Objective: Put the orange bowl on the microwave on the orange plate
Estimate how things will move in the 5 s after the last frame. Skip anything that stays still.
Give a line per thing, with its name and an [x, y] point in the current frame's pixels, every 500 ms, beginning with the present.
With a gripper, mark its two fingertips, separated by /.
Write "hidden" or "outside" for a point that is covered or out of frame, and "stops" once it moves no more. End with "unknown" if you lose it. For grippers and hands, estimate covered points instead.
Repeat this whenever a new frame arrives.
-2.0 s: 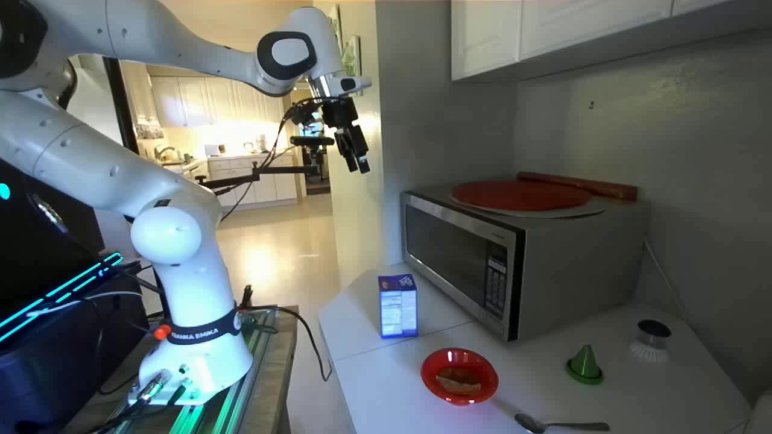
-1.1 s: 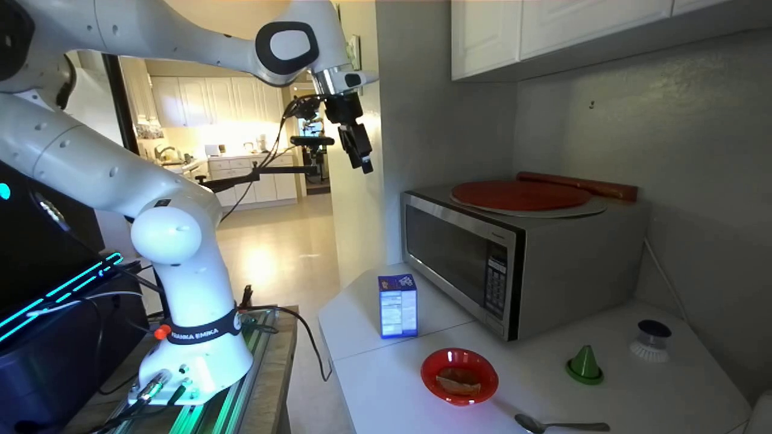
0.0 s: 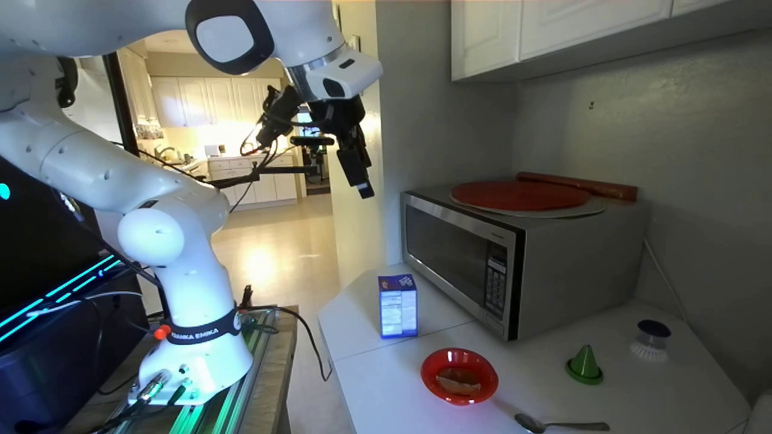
gripper: [369, 197]/[368, 169] [369, 197]/[368, 169] [395, 222]/[396, 190] [452, 278]/[451, 239] [465, 308]/[465, 268] [457, 313]/[458, 270] [486, 376]/[481, 323] [488, 423]/[482, 369] [490, 428]/[485, 372] outside/[468, 379] [466, 411]/[461, 357]

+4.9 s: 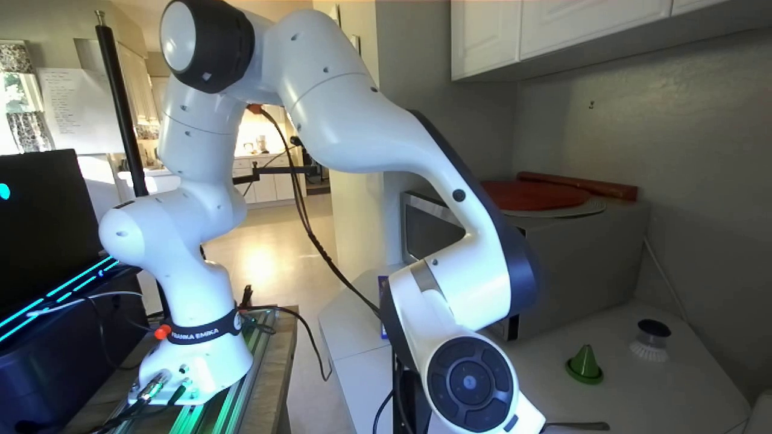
orange bowl: hidden [460, 376] hidden hidden hidden hidden hidden hidden [443, 281] [453, 212] [475, 187]
gripper: [467, 411]/[462, 357] [461, 420]/[457, 366] [471, 423]/[468, 369] [472, 418]/[470, 373] [470, 405]/[469, 388] [470, 399]/[470, 396] [475, 387]/[475, 385] [477, 342]/[476, 339] [461, 292]/[460, 290] [467, 217]/[466, 215] [484, 179]/[483, 178]

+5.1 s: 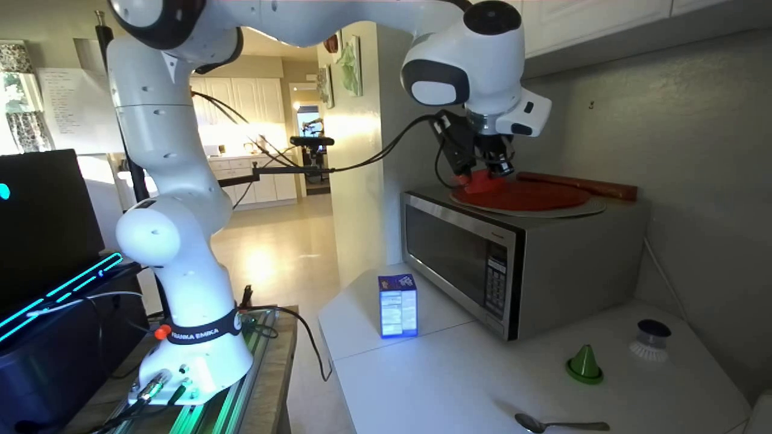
orange bowl: [481, 181] [506, 186] [516, 189] [517, 189] [515, 189] [513, 189] stops
gripper: [493, 179]/[492, 177] [520, 191]/[519, 190] [527, 194]/[526, 193] [528, 192]/[527, 191] [528, 203]/[522, 194] [523, 203]/[510, 183] [515, 203]/[499, 184] [507, 191]/[487, 179] [503, 178]/[481, 173] [457, 171]/[444, 171] [412, 147]/[410, 149]

